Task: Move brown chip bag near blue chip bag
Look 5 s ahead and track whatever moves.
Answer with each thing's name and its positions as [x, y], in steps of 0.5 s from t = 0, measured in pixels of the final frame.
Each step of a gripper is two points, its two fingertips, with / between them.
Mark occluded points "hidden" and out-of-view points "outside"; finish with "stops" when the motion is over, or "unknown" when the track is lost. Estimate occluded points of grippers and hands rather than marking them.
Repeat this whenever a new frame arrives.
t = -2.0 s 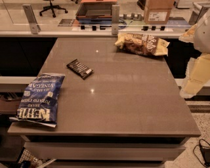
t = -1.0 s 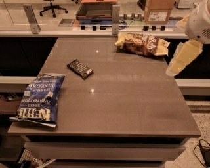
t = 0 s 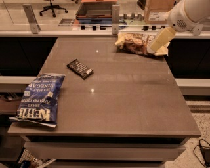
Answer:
robot gripper: [150, 51]/[163, 16] [138, 50]/[149, 18] [134, 51]/[142, 21] [134, 54]/[140, 23] [135, 54]/[141, 25] [134, 53]/[144, 27] [132, 55]/[143, 30] [130, 56]/[142, 33] [132, 53]/[141, 35] [134, 51]/[140, 38] [136, 48]/[139, 41]

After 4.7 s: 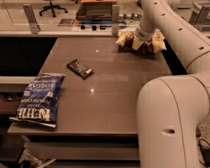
brown chip bag: [141, 42] [142, 42] [144, 41] [147, 39] [152, 36] [150, 45] [148, 53] [141, 58] [130, 64] [121, 71] [118, 76]
robot gripper: [134, 50]/[140, 39] [136, 48]/[139, 41] [138, 45]/[141, 39] [142, 42]/[145, 35] [147, 38]/[149, 32] [144, 47]/[147, 41] [142, 55]/[144, 49] [135, 60]/[137, 53] [125, 66]/[127, 60] [117, 73]/[119, 66] [114, 77]/[116, 71]

